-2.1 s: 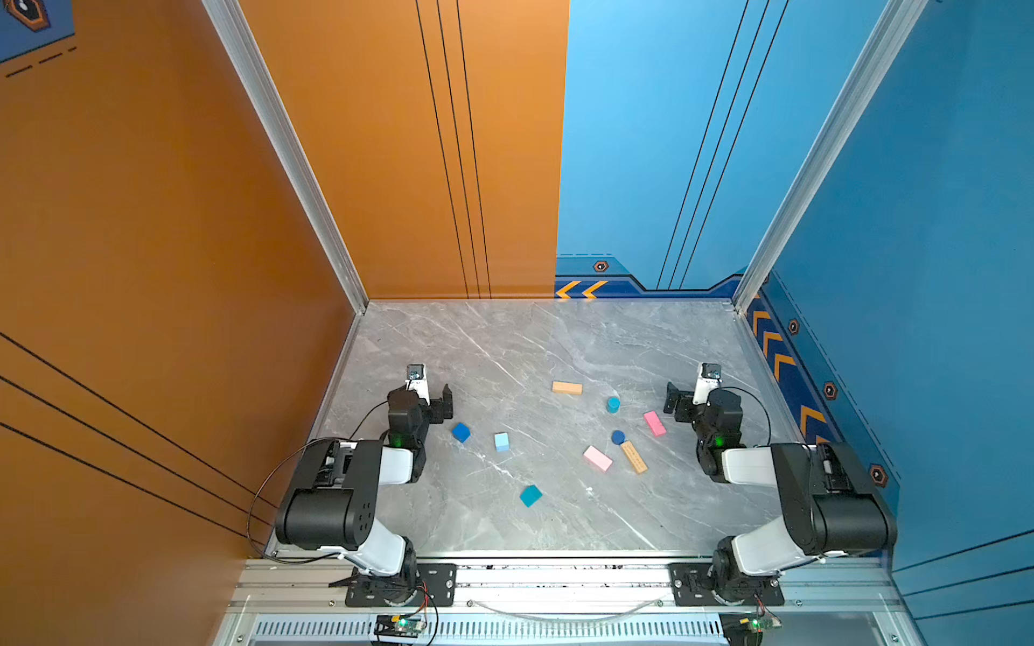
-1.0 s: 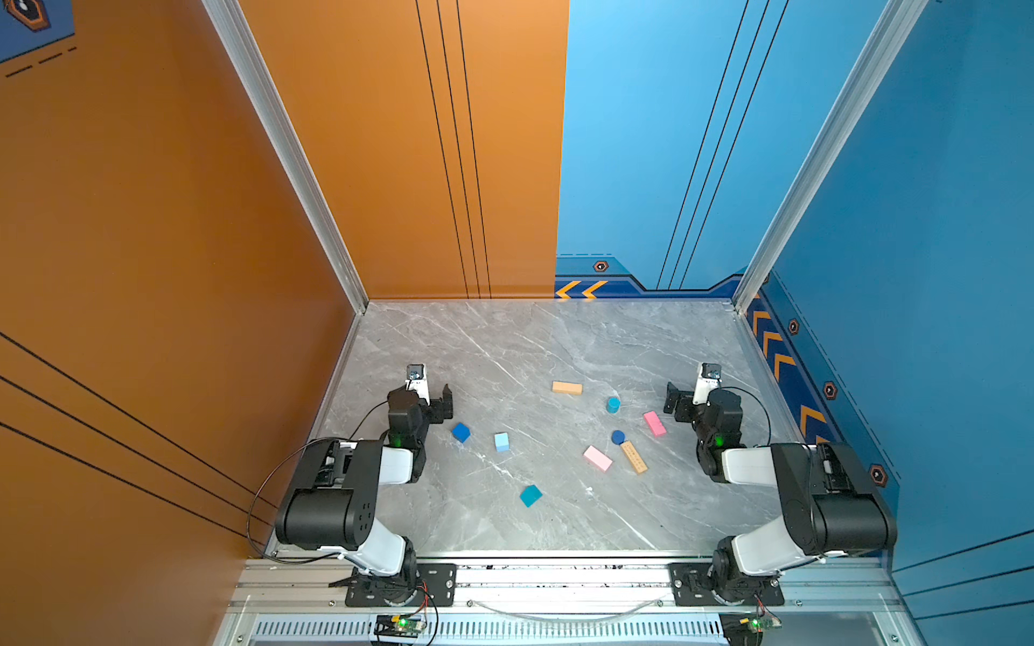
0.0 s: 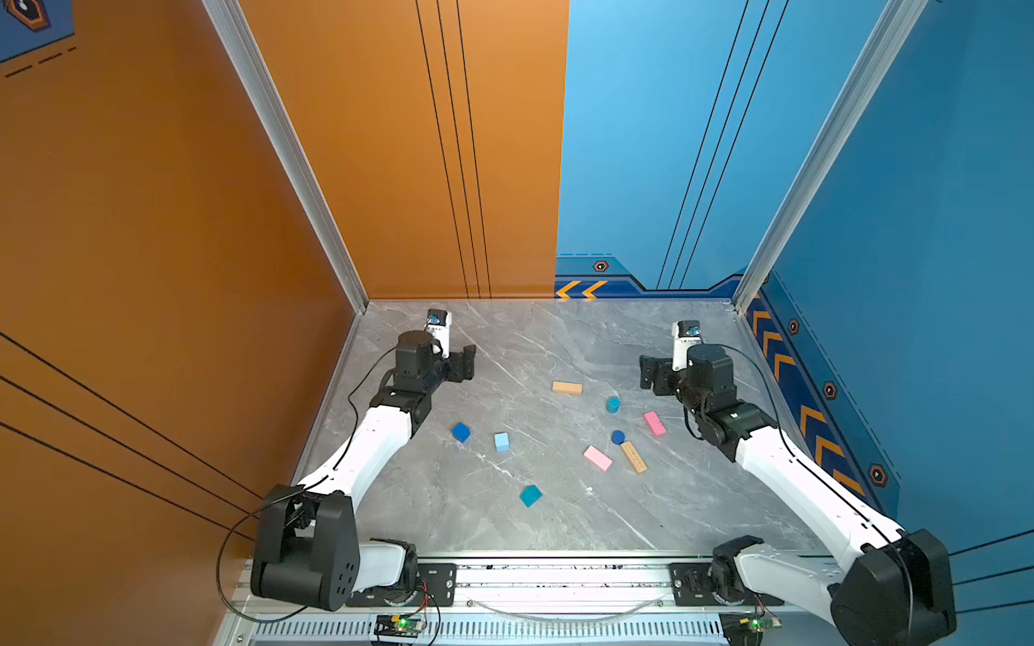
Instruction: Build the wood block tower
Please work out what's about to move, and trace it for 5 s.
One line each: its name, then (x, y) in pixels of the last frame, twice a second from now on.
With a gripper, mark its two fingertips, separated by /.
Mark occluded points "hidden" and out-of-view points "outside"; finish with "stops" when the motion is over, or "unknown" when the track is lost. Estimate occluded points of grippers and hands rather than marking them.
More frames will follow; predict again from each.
robot's left gripper: (441, 344)/(475, 349) (517, 327)/(535, 331) (555, 343)/(565, 345) (560, 359)/(565, 360) (563, 362)/(563, 362) (564, 364)/(564, 364) (562, 372)/(562, 372) (560, 379)/(560, 379) (560, 390)/(560, 390) (561, 399)/(561, 399) (551, 401)/(551, 401)
robot's right gripper: (642, 359)/(681, 358) (588, 382)/(620, 377) (572, 392)/(586, 391) (573, 410)/(574, 410) (575, 407)/(576, 407) (571, 401)/(571, 401) (568, 397)/(569, 397) (571, 395)/(572, 395) (574, 393)/(575, 393) stops

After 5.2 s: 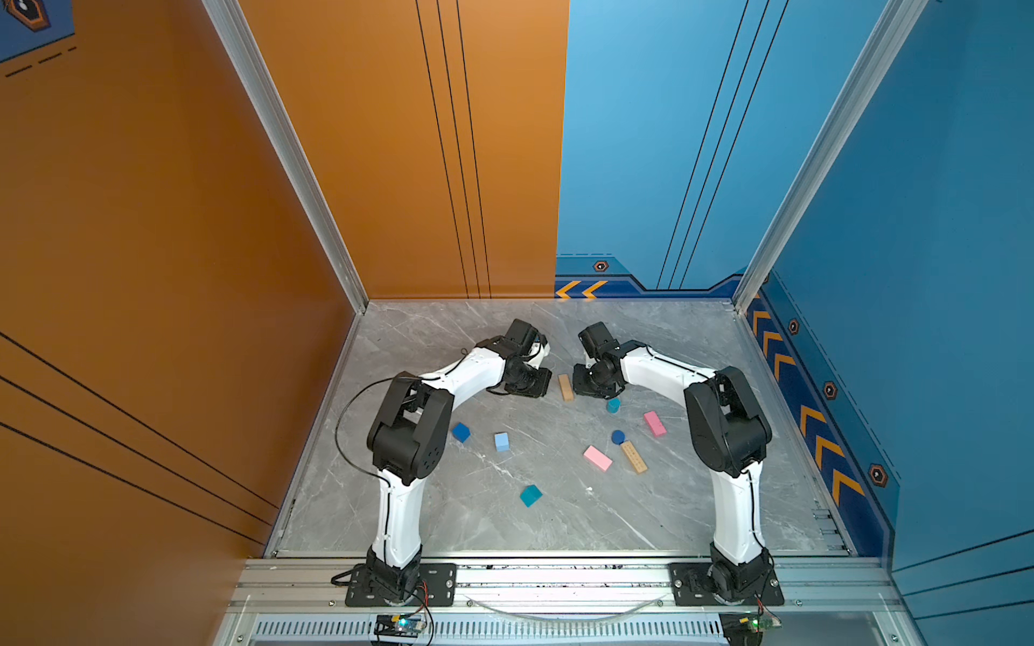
natural wood rectangular block: (565, 388) (565, 388) (565, 388) (565, 389) (562, 392) (550, 407) stops
robot's left gripper: (545, 392)/(545, 392) (531, 365)/(531, 365) (509, 355)/(522, 357) (504, 357)/(518, 360) (503, 360)/(516, 363) (501, 362)/(515, 364) (501, 362)/(515, 364) (514, 365)/(514, 365) (529, 384)/(529, 384) (534, 393)/(534, 393) (538, 396)/(538, 396)
robot's right gripper: (576, 390)/(584, 391) (560, 373)/(579, 373) (555, 383)/(576, 381) (556, 390)/(574, 388) (557, 393)/(565, 392) (543, 411)/(550, 408) (539, 420)/(559, 412) (564, 413)/(564, 413) (558, 430)/(559, 430) stops

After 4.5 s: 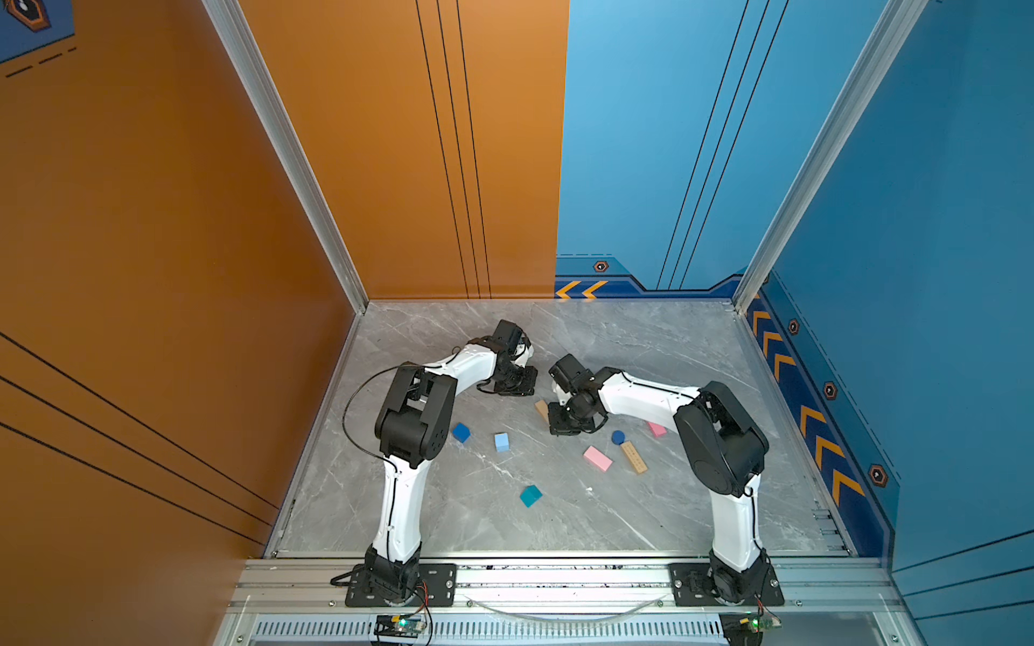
robot's right gripper: (555, 432)/(556, 432) (556, 425)/(556, 425) (559, 421)/(559, 421) (560, 418)/(560, 418) (558, 411)/(558, 411) (558, 410)/(559, 410) (580, 403)/(580, 403) (615, 437)/(636, 438) (626, 457)/(651, 458) (626, 460)/(646, 461) (634, 461)/(643, 461)

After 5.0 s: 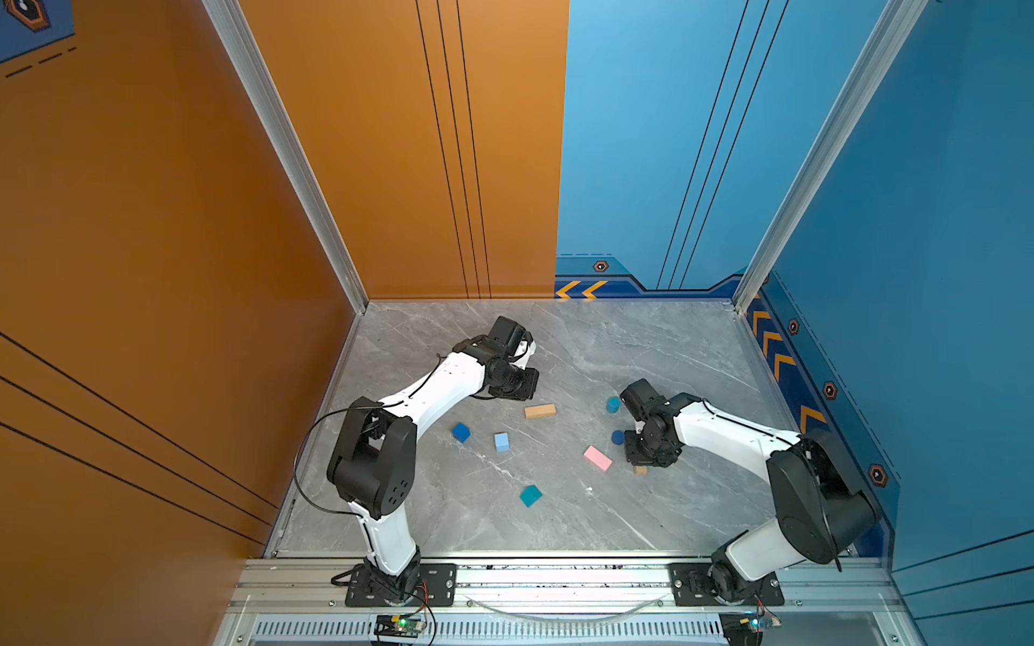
natural wood rectangular block: (637, 459) (599, 446) (571, 438) (562, 437) (562, 436) (561, 435) (556, 432) stops
robot's left gripper: (533, 394)/(533, 394) (531, 394)/(531, 394) (525, 395)/(526, 395) (523, 394)/(524, 394) (523, 395)/(524, 395) (522, 395)/(523, 395) (521, 395)/(523, 395) (520, 397)/(520, 397) (519, 409)/(519, 409) stops
robot's right gripper: (634, 461)/(643, 461) (608, 429)/(617, 428) (566, 443)/(574, 441) (557, 438)/(568, 436) (551, 436)/(570, 434) (552, 448)/(568, 447) (538, 445)/(553, 444) (535, 443)/(550, 442) (557, 441)/(557, 441) stops

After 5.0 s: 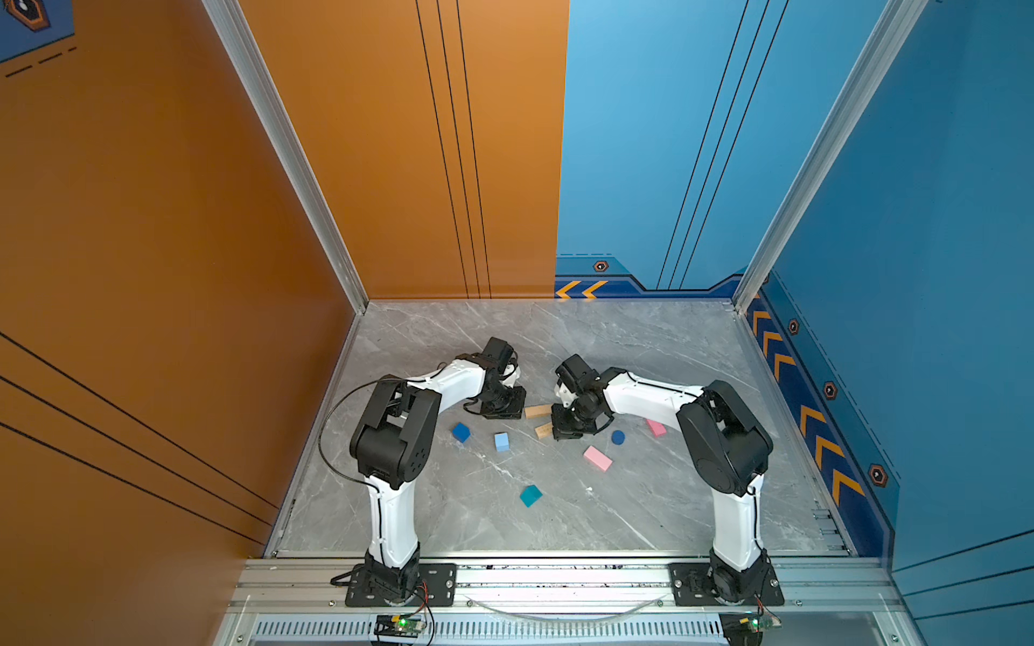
natural wood rectangular block: (549, 428) (545, 423) (543, 420) (543, 418) (543, 416) stops
robot's right gripper: (555, 437)/(556, 437) (548, 431)/(548, 432) (543, 427)/(543, 427) (543, 426)/(543, 426) (542, 424)/(542, 424) (542, 420)/(542, 420) (539, 417)/(539, 417) (543, 422)/(547, 423) (568, 405)/(568, 405) (569, 408)/(569, 408) (562, 399)/(562, 399)

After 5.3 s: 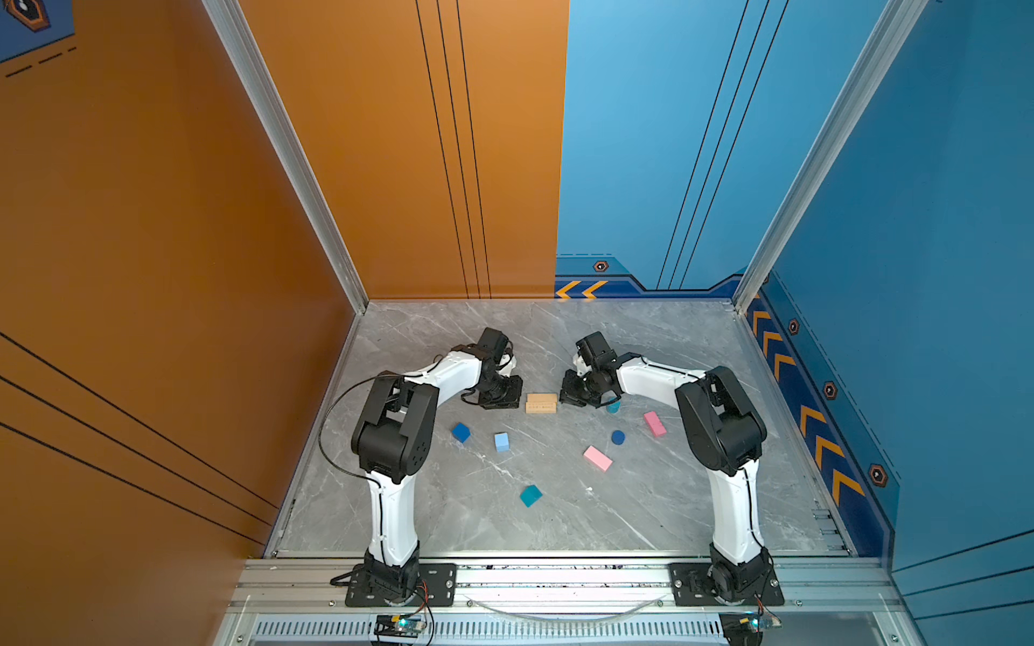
robot's right gripper: (560, 399)/(561, 400) (558, 399)/(558, 400) (557, 399)/(557, 399) (563, 399)/(563, 399) (567, 400)/(567, 400) (567, 400)/(567, 401) (567, 401)/(567, 401) (567, 401)/(567, 401) (568, 401)/(568, 401) (572, 401)/(573, 401) (584, 398)/(588, 399)

